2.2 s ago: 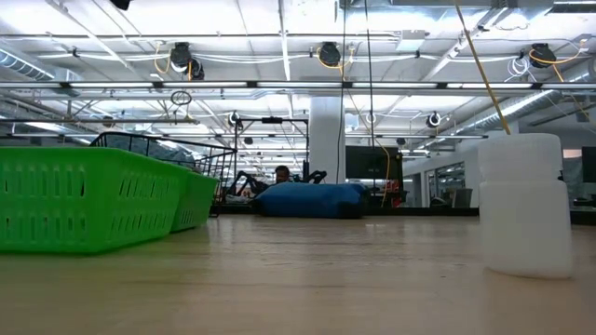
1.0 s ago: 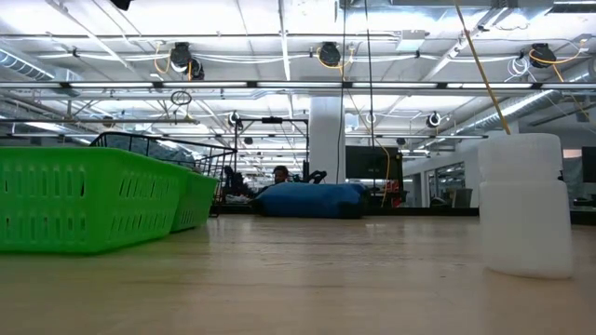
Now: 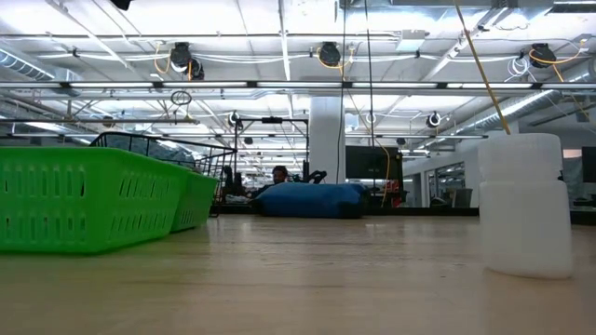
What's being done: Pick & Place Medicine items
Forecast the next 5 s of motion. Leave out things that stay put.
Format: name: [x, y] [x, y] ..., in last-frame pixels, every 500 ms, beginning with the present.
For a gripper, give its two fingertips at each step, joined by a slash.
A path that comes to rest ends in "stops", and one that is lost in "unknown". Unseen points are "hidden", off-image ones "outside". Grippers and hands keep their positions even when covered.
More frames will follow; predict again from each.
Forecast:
small white plastic pill bottle: hidden hidden hidden hidden hidden hidden hidden hidden hidden [441, 76] [380, 89]
robot's left gripper: outside outside outside outside outside outside outside outside outside outside [259, 0]/outside
robot's right gripper: outside outside outside outside outside outside outside outside [579, 54]/[558, 62] [431, 89]/[423, 89] [385, 102]/[382, 95]

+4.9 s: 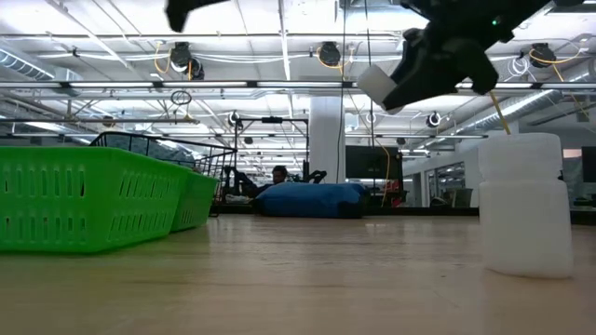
small white plastic pill bottle: [382, 89] [372, 87] [368, 85] [359, 86] [351, 88] [305, 18] hidden hidden hidden [352, 7] [388, 135]
robot's left gripper: outside [325, 72]/[336, 54] [360, 71]/[380, 67] [368, 80]/[377, 74] [357, 79]/[365, 74] [321, 14]/outside outside outside outside [335, 18]/outside [332, 84]/[342, 48]
robot's right gripper: [388, 102]/[384, 95] [378, 99]/[376, 91] [376, 97]/[373, 90] [375, 96]/[371, 90] [398, 80]/[395, 77] [402, 72]/[402, 74] outside outside outside outside/[357, 6] [392, 115]/[386, 119]

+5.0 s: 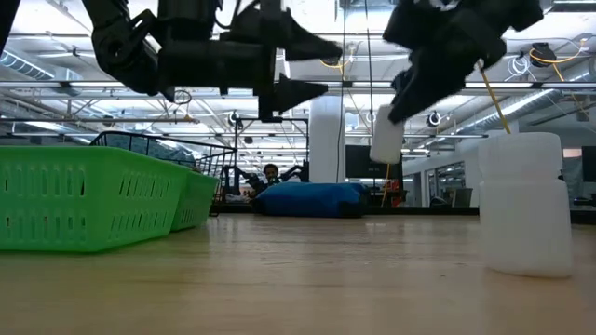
small white plastic pill bottle: [388, 135] [395, 200] [395, 202] [395, 202] [395, 202] [393, 202] [391, 201] [369, 167] [216, 94] [86, 122] [43, 163]
robot's left gripper: [332, 84]/[342, 48] [341, 103]/[356, 72] [342, 102]/[357, 72] [347, 112]/[364, 92] [384, 152]/[402, 141] [388, 183]/[407, 182] [397, 186]/[409, 184] [387, 160]/[395, 157] [230, 45]/[230, 31] [99, 106]/[97, 93] [59, 156]/[53, 152]
robot's right gripper: [392, 115]/[386, 119] [397, 182]/[391, 182] [402, 177]/[387, 177] [415, 84]/[399, 99] [424, 40]/[407, 61] [424, 41]/[407, 62] [424, 41]/[407, 62] [424, 41]/[407, 62] [425, 43]/[407, 62] [423, 40]/[406, 60] [419, 35]/[403, 56]

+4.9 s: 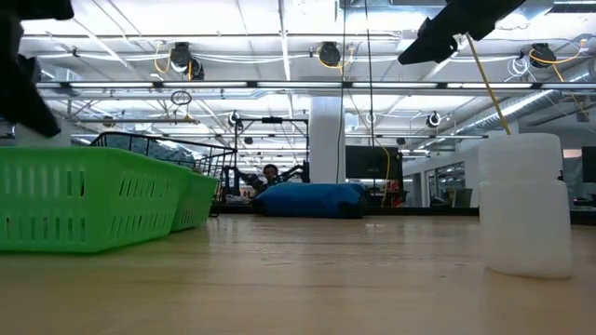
clear medicine bottle with white cap: hidden hidden hidden hidden hidden hidden hidden hidden [445, 74] [415, 80] [381, 88]
robot's left gripper: [64, 140]/[58, 134] [68, 184]/[64, 186] [62, 169]/[55, 168] [119, 60]/[117, 41] [152, 18]/outside [186, 28]/[194, 9] [193, 38]/[203, 21] [197, 37]/[207, 17] [273, 22]/outside [350, 55]/[359, 27] [375, 97]/[388, 78]
robot's right gripper: [420, 37]/[404, 58] [419, 36]/[403, 56] [420, 36]/[403, 57] outside/[434, 6] outside outside outside outside [514, 13]/[486, 32] [414, 54]/[403, 62] [391, 60]/[380, 67]

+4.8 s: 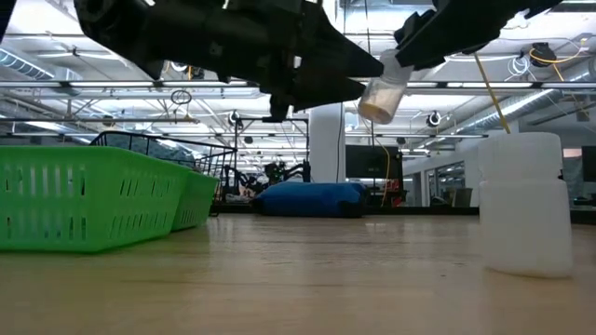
clear medicine bottle with white cap: [386, 87] [378, 89] [378, 87] [367, 85] [348, 54] [350, 29] [351, 26] [349, 47] [345, 71] [334, 62] [322, 53]
robot's left gripper: [369, 88]/[381, 67] [375, 100]/[387, 84] [380, 90]/[387, 79] [366, 87]/[372, 76] [349, 58]/[352, 45] [350, 33]/[352, 18] [350, 22]/[352, 8] [333, 38]/outside [339, 35]/[349, 6] [351, 75]/[359, 57] [352, 64]/[356, 51]
robot's right gripper: [398, 60]/[387, 68] [391, 57]/[380, 65] [389, 47]/[375, 58] [405, 1]/[391, 21] [391, 35]/[380, 53] [367, 38]/[352, 69] [341, 35]/[334, 53] [344, 61]/[338, 72] [343, 88]/[339, 98] stops

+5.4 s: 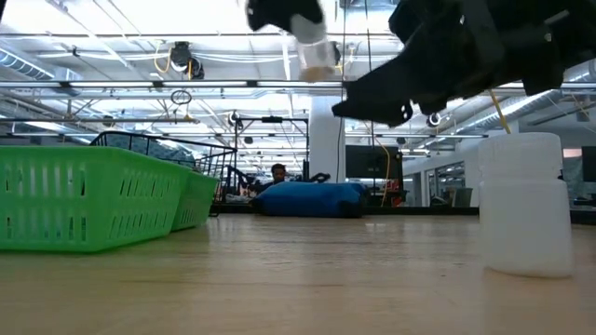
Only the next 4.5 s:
clear medicine bottle with white cap: [313, 47] [153, 66] [97, 139] [123, 175] hidden hidden hidden hidden hidden hidden
white plastic pill bottle: [525, 206] [525, 206] [525, 206] [525, 206] [525, 206] [525, 206] [525, 206] [525, 205] [516, 201] [481, 184]
robot's left gripper: [320, 42]/[323, 29] [150, 41]/[144, 23] [119, 128]/[120, 123] [151, 165]/[154, 163] [158, 171]/[167, 168] [203, 71]/[216, 41] outside outside [278, 13]/outside [288, 4]/outside
robot's right gripper: [351, 90]/[342, 107] [364, 54]/[351, 84] [362, 48]/[350, 79] [362, 48]/[350, 79] [363, 51]/[351, 82] [445, 14]/[405, 47] [562, 133]/[483, 148] outside/[487, 208] [550, 238]/[466, 230] [462, 208]/[434, 209]

